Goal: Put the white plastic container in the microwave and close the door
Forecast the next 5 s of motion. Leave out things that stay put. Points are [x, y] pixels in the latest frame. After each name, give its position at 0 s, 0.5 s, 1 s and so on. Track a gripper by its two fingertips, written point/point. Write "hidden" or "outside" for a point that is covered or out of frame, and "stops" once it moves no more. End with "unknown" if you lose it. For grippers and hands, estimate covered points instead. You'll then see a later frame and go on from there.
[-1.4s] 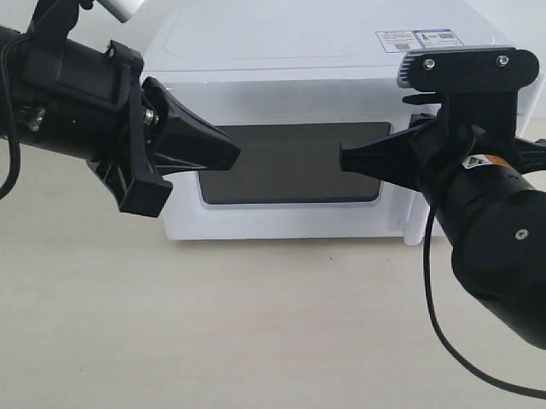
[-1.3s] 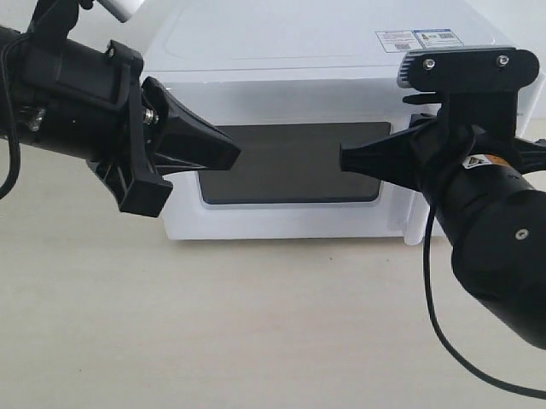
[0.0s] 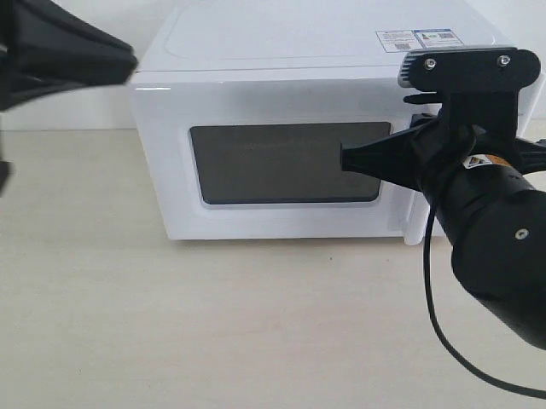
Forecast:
robot's left gripper: [103, 56]/[105, 60] outside outside outside outside outside outside stops
robot's right gripper: [417, 122]/[418, 122] [417, 122]/[418, 122] [417, 122]/[418, 122] [417, 122]/[418, 122] [417, 122]/[418, 122] [417, 122]/[418, 122] [417, 122]/[418, 122] [417, 122]/[418, 122] [417, 122]/[418, 122] [435, 118]/[436, 118] outside

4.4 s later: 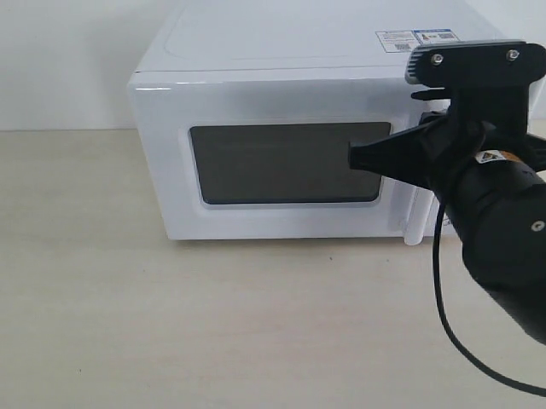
robot's right gripper: [429, 119]/[429, 119] [508, 78]/[508, 78] outside outside outside outside outside outside stops

